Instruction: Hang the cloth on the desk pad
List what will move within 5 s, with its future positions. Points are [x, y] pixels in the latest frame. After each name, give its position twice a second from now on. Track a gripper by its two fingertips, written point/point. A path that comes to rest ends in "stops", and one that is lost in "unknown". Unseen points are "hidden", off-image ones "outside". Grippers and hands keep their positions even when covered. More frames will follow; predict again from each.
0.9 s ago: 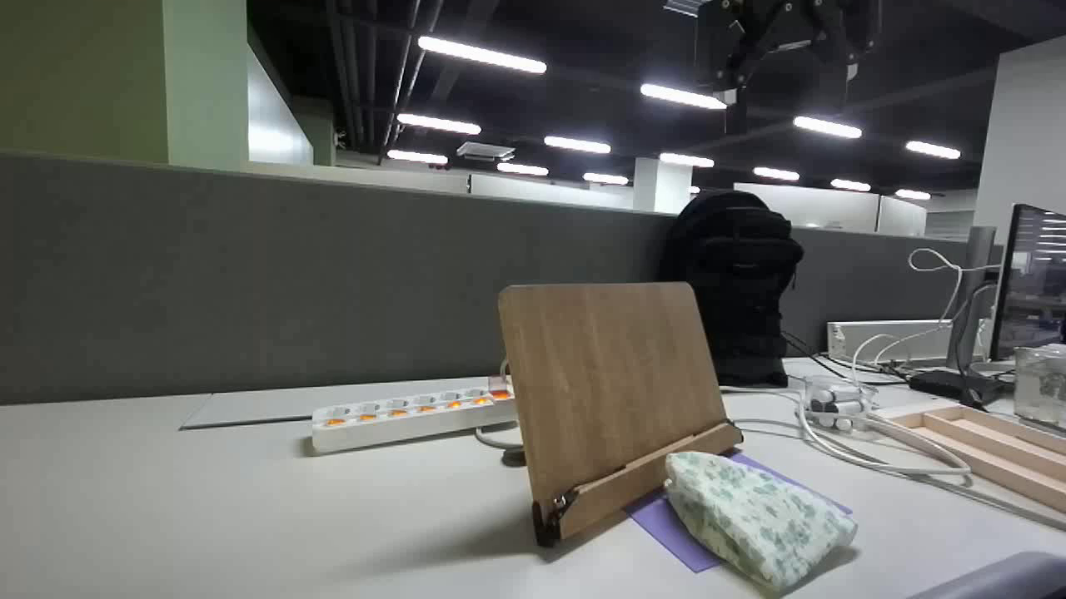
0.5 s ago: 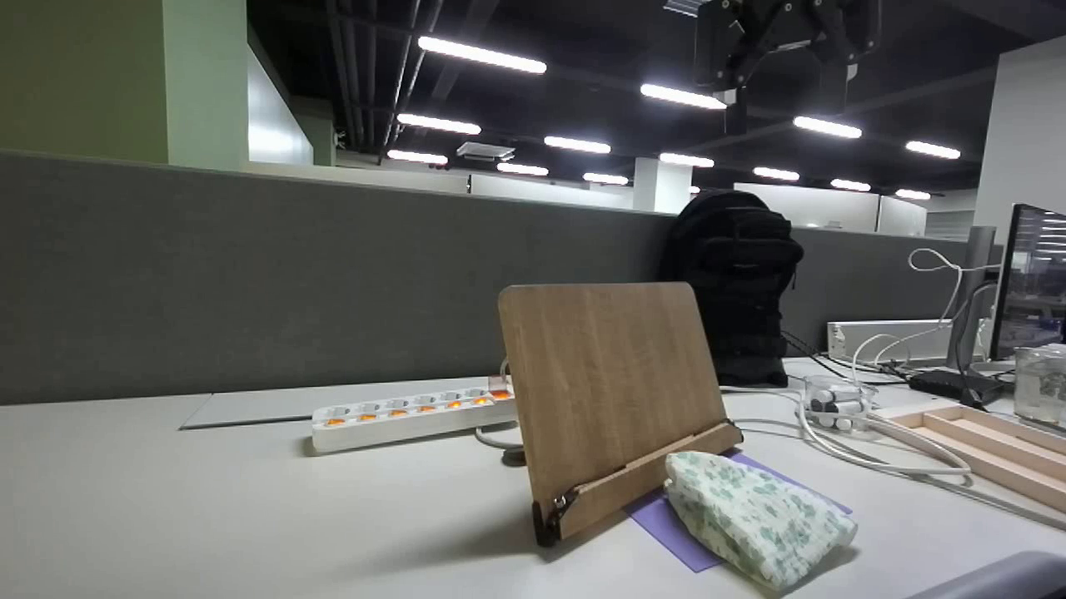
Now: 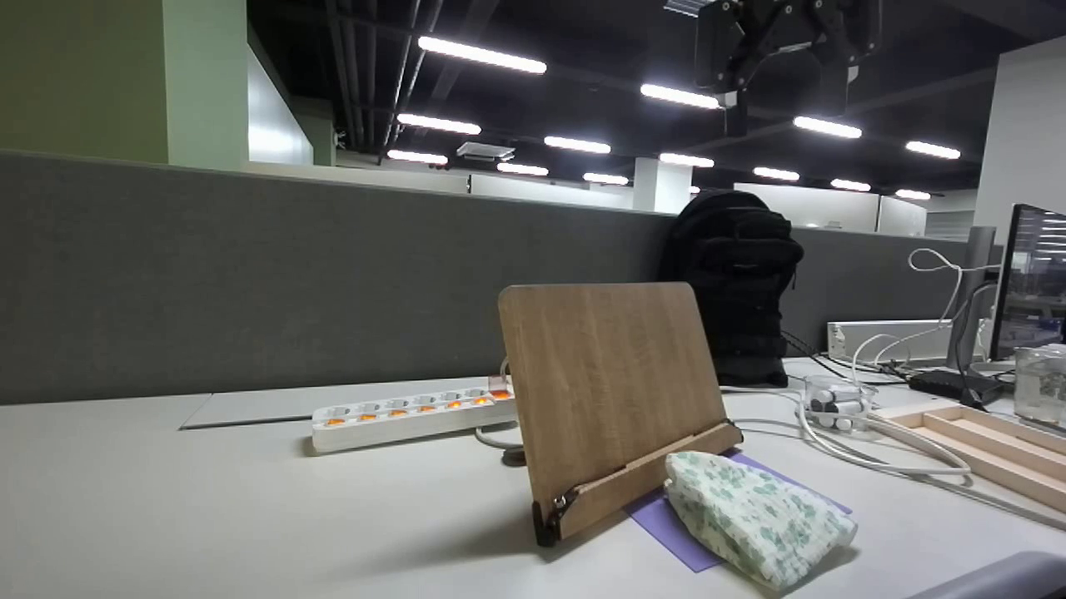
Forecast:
green floral cloth: [758, 517] [758, 517] [758, 517] [758, 517] [758, 517] [758, 517] [758, 517] [758, 517] [758, 517] [752, 512] [720, 481]
gripper: [826, 114]/[740, 133] [835, 208]/[753, 225] [797, 304]/[721, 317] [779, 380]/[705, 391] [789, 428]/[715, 441] [792, 433]/[719, 447] [788, 440]/[721, 462] [770, 470]/[706, 498] [756, 493]/[723, 510] [733, 503]/[732, 503] [692, 432]/[691, 432]

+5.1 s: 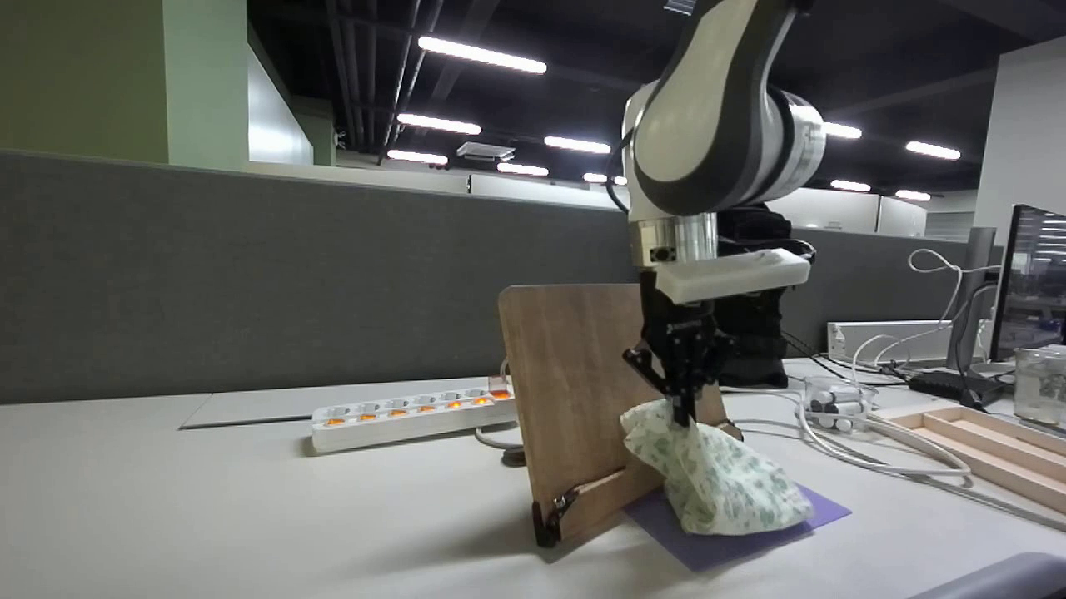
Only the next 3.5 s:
green floral cloth: [715, 476] [674, 401] [652, 358] [631, 316] [616, 288] [620, 305] [629, 329] [630, 328]
gripper: [685, 420]/[684, 420] [634, 314]/[634, 314] [598, 224]/[597, 224] [593, 199]/[592, 199] [600, 200]/[600, 200] [591, 228]/[590, 228] [599, 324]/[599, 324] [597, 326]/[571, 323]

